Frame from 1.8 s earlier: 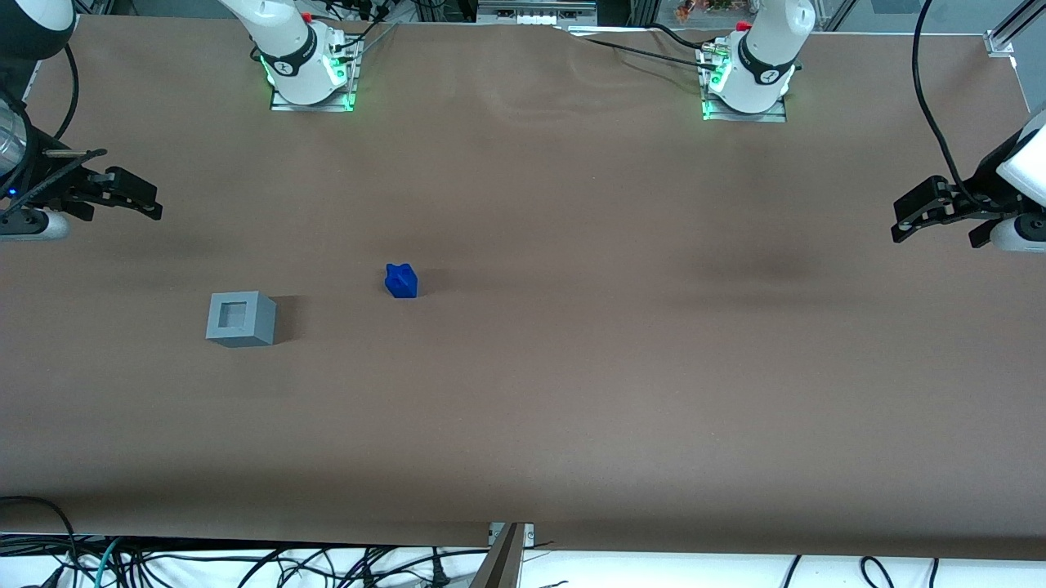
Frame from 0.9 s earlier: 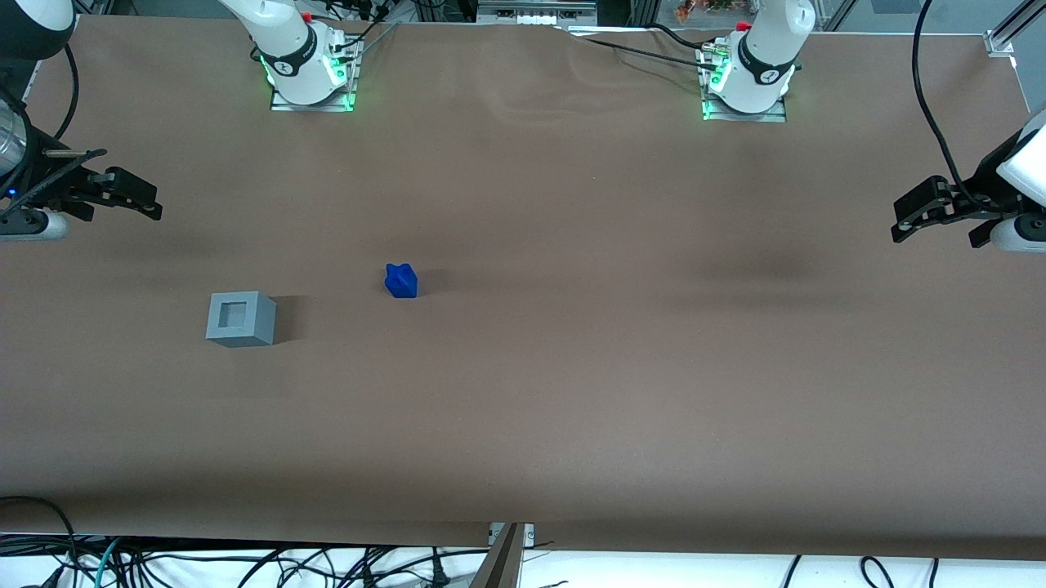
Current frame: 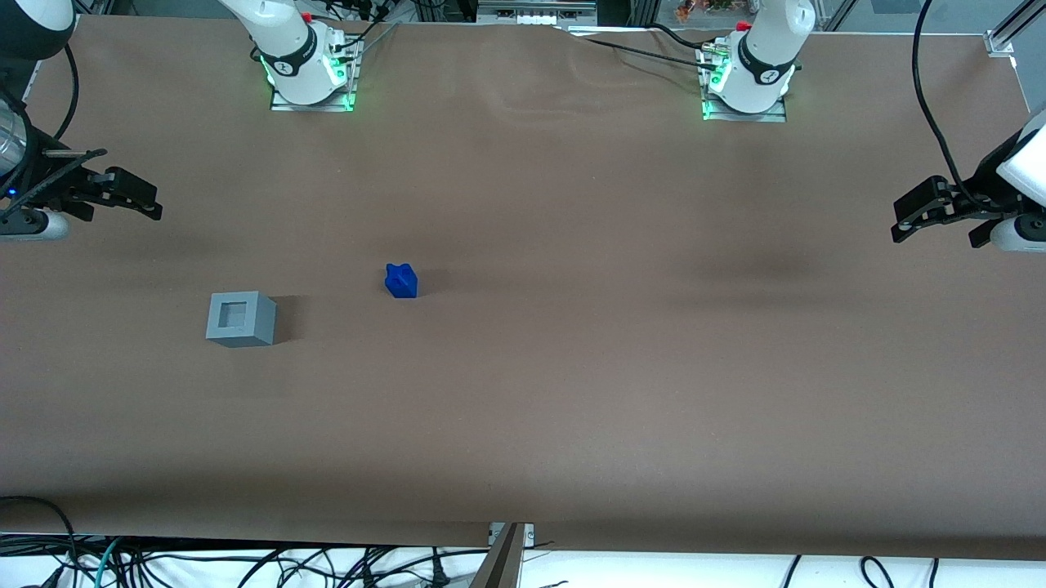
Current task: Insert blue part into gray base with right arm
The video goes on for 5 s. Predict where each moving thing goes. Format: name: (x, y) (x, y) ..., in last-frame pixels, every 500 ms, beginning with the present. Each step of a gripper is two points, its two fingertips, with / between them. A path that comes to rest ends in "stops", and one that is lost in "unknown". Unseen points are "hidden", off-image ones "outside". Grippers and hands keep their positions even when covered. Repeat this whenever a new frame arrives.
gripper: (95, 216)/(157, 214) (96, 217)/(158, 215) (96, 217)/(158, 215) (96, 217)/(158, 215) (100, 219)/(161, 217) (144, 219)/(205, 217) (233, 223)/(291, 226) (312, 250)/(364, 252) (358, 268)/(404, 266) (374, 280)/(418, 278) (382, 283)/(420, 282)

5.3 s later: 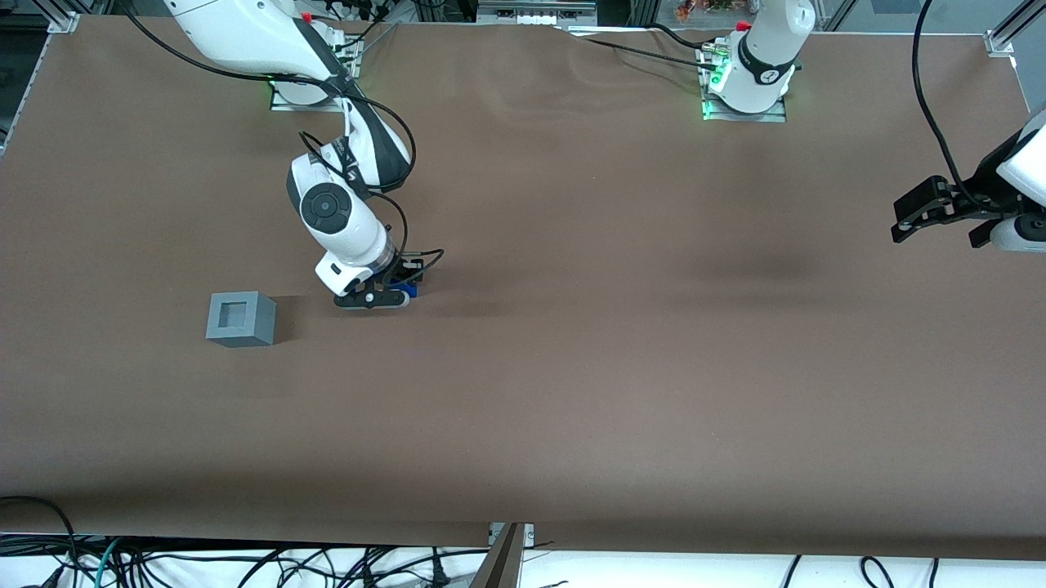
blue part: (400, 281) (380, 281) (303, 287) (225, 295) (224, 300) (223, 305) stops
gripper: (391, 284)/(414, 283) (379, 280)/(403, 279) (286, 287)/(313, 286) (199, 295)/(227, 294) (202, 311)/(227, 309) (207, 313)/(232, 310) stops

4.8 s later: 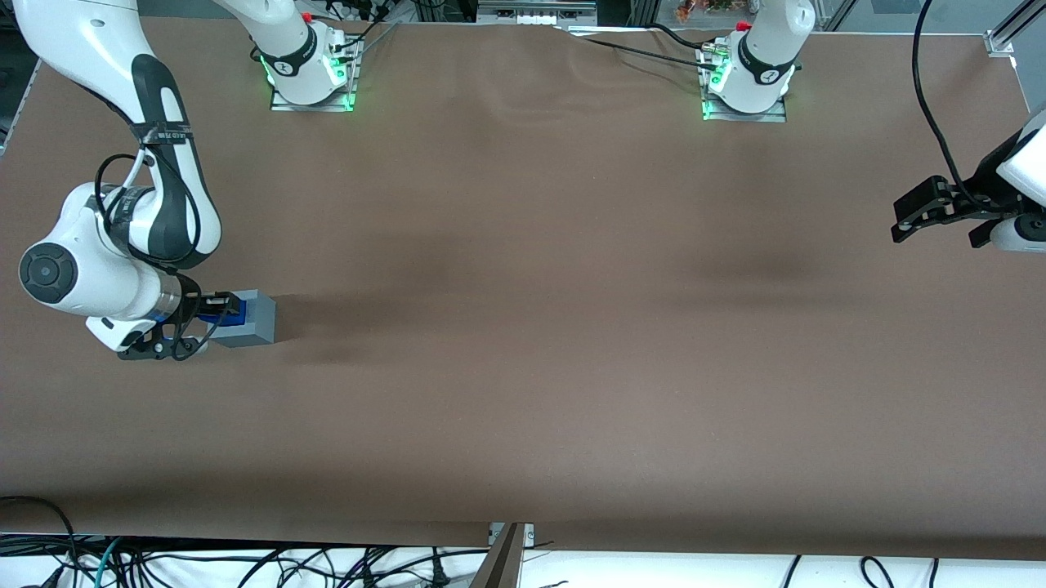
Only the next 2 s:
gripper: (213, 315)/(237, 312) (213, 315)/(237, 313) (196, 313)/(240, 309) (157, 293)/(208, 286) (86, 262)/(149, 252)

